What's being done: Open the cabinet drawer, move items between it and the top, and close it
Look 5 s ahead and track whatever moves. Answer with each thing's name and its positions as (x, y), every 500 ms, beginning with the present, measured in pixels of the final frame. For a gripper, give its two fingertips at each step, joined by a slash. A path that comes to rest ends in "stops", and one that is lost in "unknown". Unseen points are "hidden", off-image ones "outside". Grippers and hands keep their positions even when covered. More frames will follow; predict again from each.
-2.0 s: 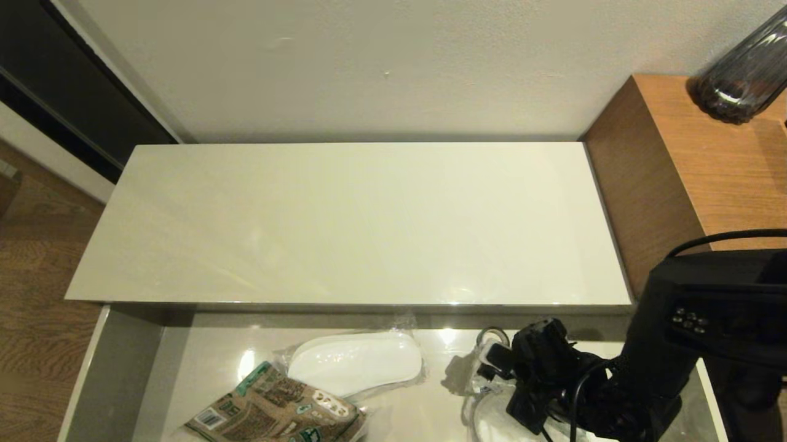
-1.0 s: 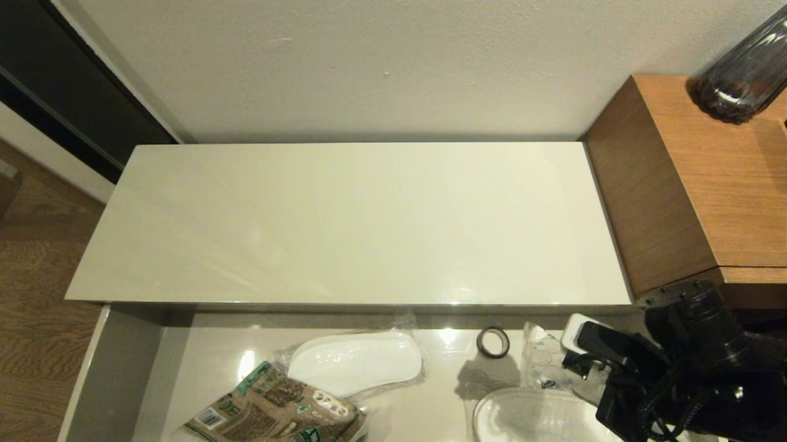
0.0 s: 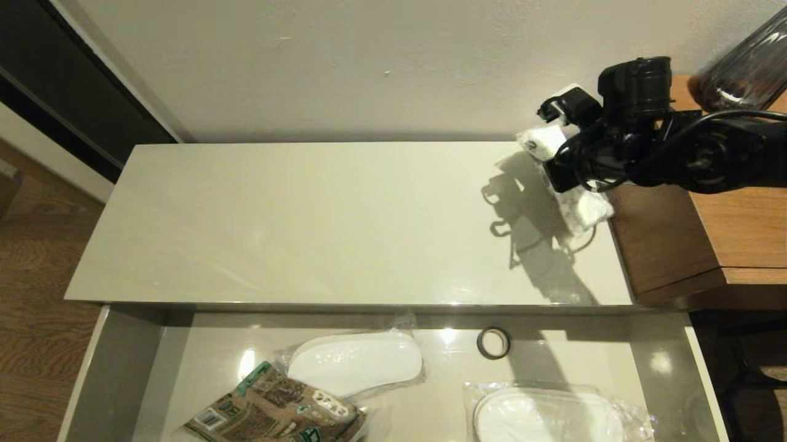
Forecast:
robot's right gripper: (545, 160)/(565, 149) (539, 182)/(579, 159) (592, 189)/(651, 150) (711, 287)/(750, 249) outside outside outside outside outside outside outside

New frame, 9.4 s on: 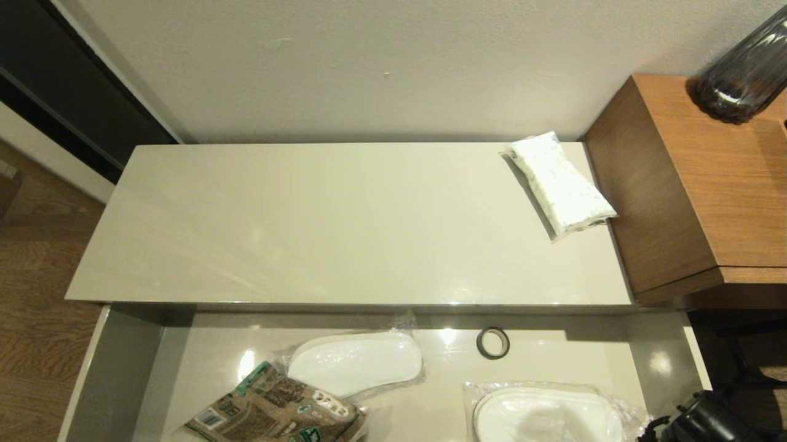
glossy cabinet drawer: (393, 386) (393, 386) (393, 386) (393, 386) (393, 386) (393, 377) (393, 361) (393, 335) (393, 312) stops
robot's right gripper: outside outside outside outside outside outside outside (545, 383)/(547, 383) (539, 303)/(541, 304) (639, 303)/(641, 304) outside

